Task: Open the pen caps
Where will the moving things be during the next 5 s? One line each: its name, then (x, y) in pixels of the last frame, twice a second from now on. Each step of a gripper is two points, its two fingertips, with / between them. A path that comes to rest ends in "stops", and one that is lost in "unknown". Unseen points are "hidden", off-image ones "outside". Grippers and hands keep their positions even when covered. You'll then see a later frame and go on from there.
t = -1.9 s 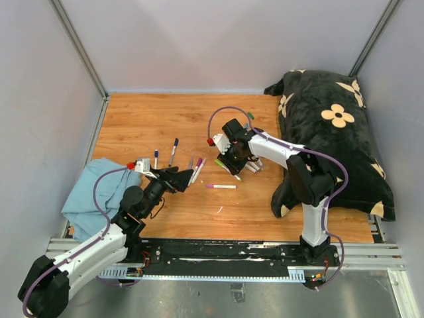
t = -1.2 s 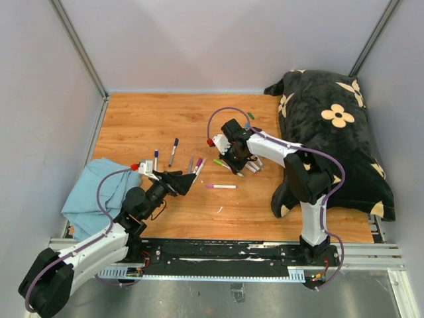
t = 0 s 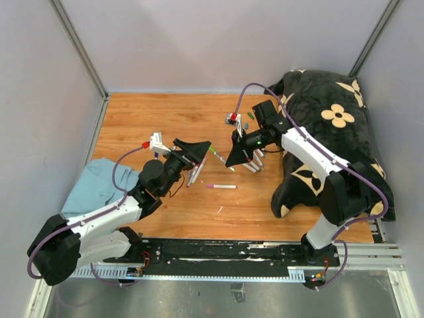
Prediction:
white marker body with green end: (223, 160) (222, 164) (222, 169) (222, 172) (223, 172) (223, 169) (221, 165) (229, 168) (241, 172) stops
light green cap: (212, 150) (212, 154) (211, 159) (211, 163) (212, 162) (213, 160) hidden hidden hidden hidden hidden
robot's left gripper: (198, 147)/(209, 141) (203, 151)/(210, 146) (208, 150)/(210, 148) (212, 154)/(213, 153) (211, 155)/(214, 153) (213, 156)/(214, 155) (194, 135)/(195, 135) (174, 144)/(175, 144) (171, 156)/(172, 155) (175, 160)/(176, 160) (181, 166)/(181, 165)
robot's right gripper: (226, 164)/(226, 164) (224, 167)/(224, 166) (224, 170)/(224, 167) (219, 176)/(220, 171) (217, 177)/(217, 176) (218, 176)/(218, 175) (217, 173)/(217, 172) (229, 171)/(229, 170) (243, 176)/(244, 175) (244, 176)/(247, 172) (245, 171)/(248, 167)

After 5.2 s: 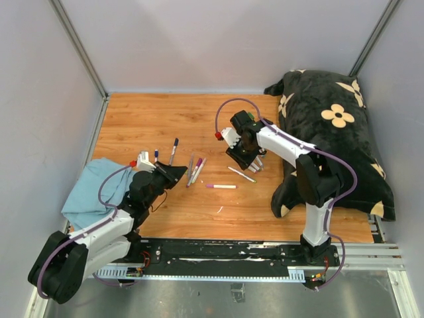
robot's left gripper: (185, 167)/(185, 167) (196, 166)/(197, 166) (208, 159)/(209, 158) (213, 154)/(214, 154) (213, 153)/(215, 152) (214, 152)/(216, 151) (217, 149)/(221, 148) (213, 151)/(221, 148) (197, 151)/(212, 148) (184, 159)/(202, 160) (179, 171)/(194, 175)
robot's right gripper: (243, 169)/(247, 164) (242, 163)/(246, 158) (243, 162)/(247, 156) (244, 160)/(248, 155) (243, 160)/(248, 155) (243, 160)/(248, 155) (243, 160)/(247, 155) (243, 160)/(247, 154) (240, 158)/(244, 153) (238, 157)/(241, 147) (232, 173)/(233, 149)

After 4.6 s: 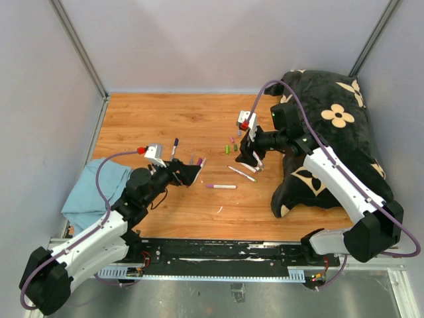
robot's left gripper: (182, 162)/(199, 165) (178, 174)/(193, 177) (174, 174)/(190, 176) (172, 175)/(189, 177) (171, 175)/(188, 177) (170, 176)/(186, 178) (169, 177)/(186, 178) (168, 176)/(185, 178) (168, 177)/(185, 178) (175, 176)/(189, 179) (182, 172)/(192, 176)
robot's right gripper: (236, 159)/(241, 143) (232, 182)/(231, 159) (227, 191)/(224, 170) (229, 188)/(227, 166) (226, 187)/(224, 167) (222, 188)/(221, 180) (224, 189)/(224, 185) (226, 189)/(226, 186) (226, 188)/(226, 187) (224, 186)/(224, 184) (223, 183)/(223, 182)

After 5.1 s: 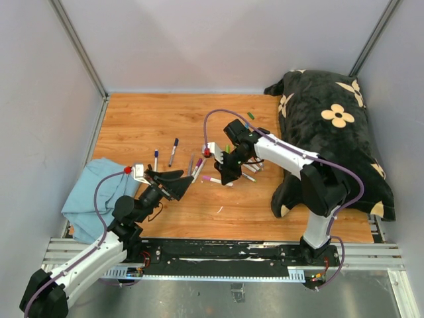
pink cap: (206, 178) (206, 175) (207, 172) (207, 170) stops
robot's left gripper: (183, 171)/(192, 176) (185, 168)/(193, 173) (188, 168)/(195, 172) (189, 168)/(196, 172) (192, 167)/(198, 172) stops

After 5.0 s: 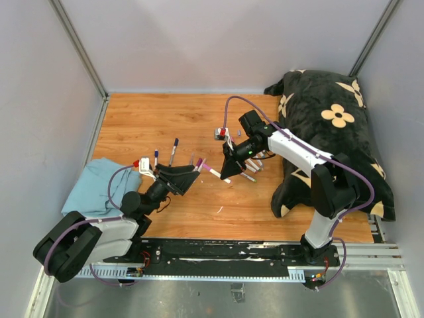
white marker body with pink end: (219, 175) (219, 175) (220, 175) (221, 175) (222, 178) (221, 178) (223, 181) (229, 185) (237, 186) (238, 183) (238, 182)
robot's left gripper: (194, 166)/(198, 171) (195, 167)/(200, 170) (204, 165)/(208, 165) (211, 165)/(211, 165) (213, 169)/(213, 169) (211, 167)/(211, 167) (175, 141)/(175, 141) (174, 153)/(174, 153) (179, 165)/(179, 165) (182, 168)/(182, 167) (182, 168)/(182, 168)
robot's right gripper: (221, 177)/(221, 176) (221, 177)/(221, 176) (221, 177)/(221, 176) (223, 176)/(223, 175) (219, 183)/(219, 176) (217, 180)/(217, 179) (215, 183)/(215, 181) (229, 188)/(229, 187) (235, 186)/(235, 184) stops

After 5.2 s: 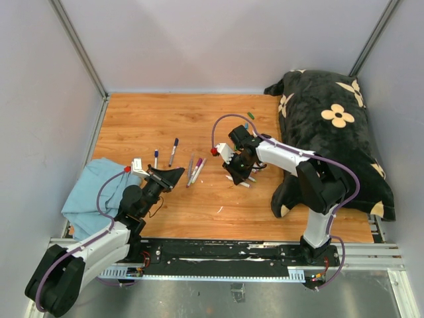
robot's left gripper: (182, 168)/(183, 168) (182, 169)/(183, 168) (183, 169)/(183, 168) (185, 171)/(185, 170) (199, 167)/(199, 166) (207, 158)/(208, 158) (215, 154)/(216, 153) (213, 158)/(218, 158) (212, 156)/(218, 156) (198, 154)/(208, 155) (190, 161)/(207, 164)
robot's right gripper: (236, 182)/(237, 181) (237, 181)/(238, 180) (237, 182)/(239, 179) (236, 180)/(239, 175) (234, 171)/(237, 164) (241, 166)/(244, 159) stops

